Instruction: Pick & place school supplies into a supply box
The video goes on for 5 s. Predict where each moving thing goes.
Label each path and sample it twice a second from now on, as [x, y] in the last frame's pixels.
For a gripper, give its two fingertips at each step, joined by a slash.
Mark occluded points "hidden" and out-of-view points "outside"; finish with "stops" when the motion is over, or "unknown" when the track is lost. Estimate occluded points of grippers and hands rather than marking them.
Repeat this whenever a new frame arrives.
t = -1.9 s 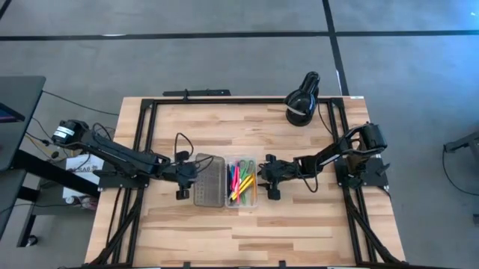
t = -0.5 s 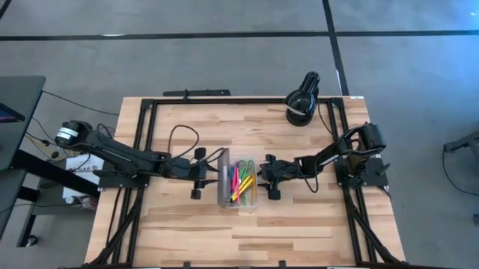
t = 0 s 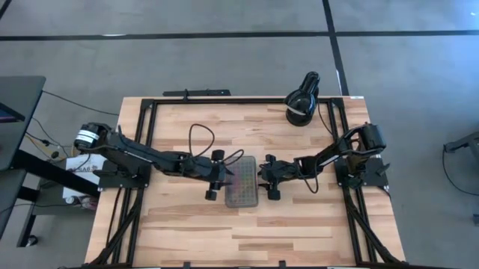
robot's left gripper: [235, 175]/[234, 182] [232, 175]/[231, 182] [219, 178]/[218, 184] [223, 175]/[223, 182] stops

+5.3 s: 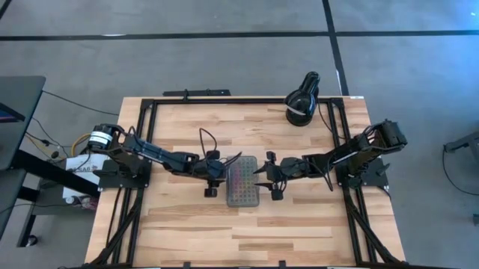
robot's left gripper: [226, 173]/[225, 180] [226, 172]/[226, 178] [226, 172]/[225, 178] [220, 162]/[221, 169] [200, 149]/[202, 157] [197, 151]/[198, 160] [194, 148]/[195, 155] [185, 146]/[187, 154] [184, 148]/[185, 155] [185, 150]/[186, 158] [186, 153]/[186, 160]
robot's right gripper: [254, 184]/[253, 174] [255, 184]/[254, 174] [255, 184]/[254, 174] [263, 172]/[263, 161] [280, 163]/[281, 151] [287, 157]/[288, 145] [304, 153]/[306, 142] [307, 164]/[306, 152] [301, 159]/[301, 148] stops

